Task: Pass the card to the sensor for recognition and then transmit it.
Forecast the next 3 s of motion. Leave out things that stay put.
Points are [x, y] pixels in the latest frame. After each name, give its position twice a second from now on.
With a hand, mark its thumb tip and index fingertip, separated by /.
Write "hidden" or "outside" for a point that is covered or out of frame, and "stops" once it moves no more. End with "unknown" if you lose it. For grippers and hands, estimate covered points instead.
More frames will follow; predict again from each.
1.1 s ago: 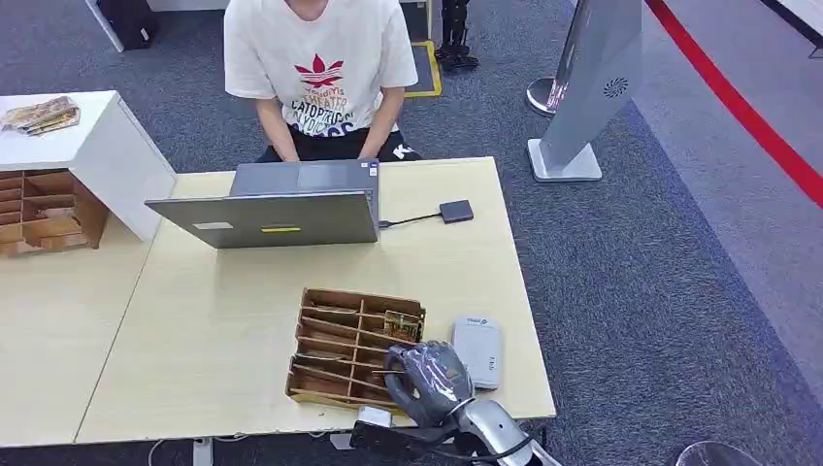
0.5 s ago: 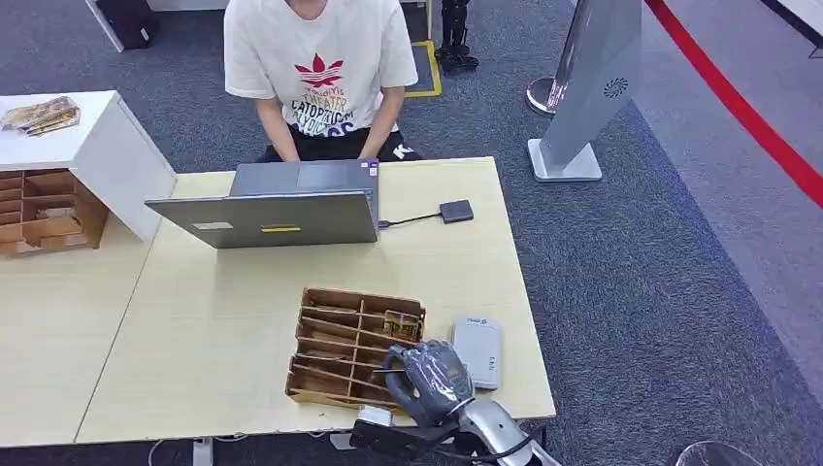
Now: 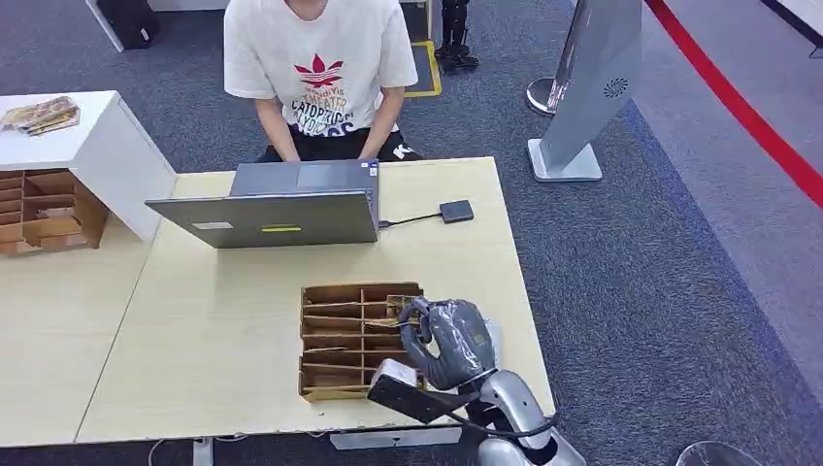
thin card: [391, 323] [408, 292] [406, 248] [373, 174] [356, 143] hidden hidden
robot hand: [406, 330]/[403, 319] [427, 299]/[424, 288] [421, 255]/[417, 245] [390, 179]/[386, 169] [371, 164]/[364, 153] [346, 229]/[328, 217] [322, 294]/[292, 281]
human hand on the right: outside outside outside [335, 120]/[328, 111] [346, 138]/[356, 147] outside outside

